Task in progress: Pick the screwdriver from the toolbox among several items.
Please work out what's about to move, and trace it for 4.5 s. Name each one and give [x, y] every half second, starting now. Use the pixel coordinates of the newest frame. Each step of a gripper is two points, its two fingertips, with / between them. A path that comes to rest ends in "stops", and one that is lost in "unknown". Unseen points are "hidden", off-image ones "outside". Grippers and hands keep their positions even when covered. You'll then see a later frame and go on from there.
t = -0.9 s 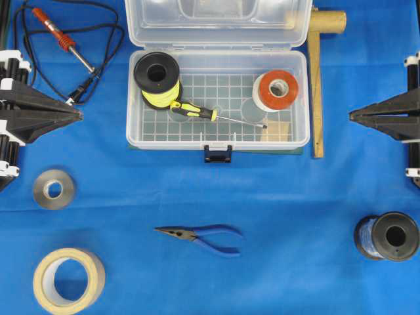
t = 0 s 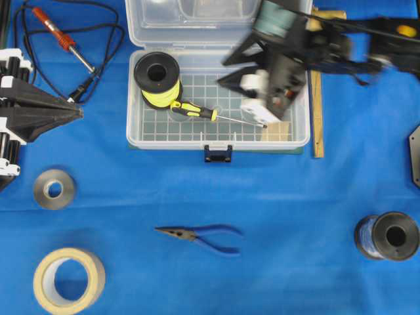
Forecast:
yellow and black screwdriver: [213, 116] [213, 116] [215, 110] [219, 106] [228, 114] [211, 192] [208, 212] stops
robot's left gripper: [75, 112]/[74, 117] [71, 109]/[71, 114] [74, 106]/[74, 110] stops
robot's right gripper: [220, 87]/[230, 61] [197, 104]/[219, 77] [191, 119]/[211, 94] [200, 114]/[208, 102] [210, 113]/[219, 99] [190, 198]/[196, 183] [188, 216]/[193, 202] [193, 221]/[205, 183] [246, 174]/[256, 128] unknown

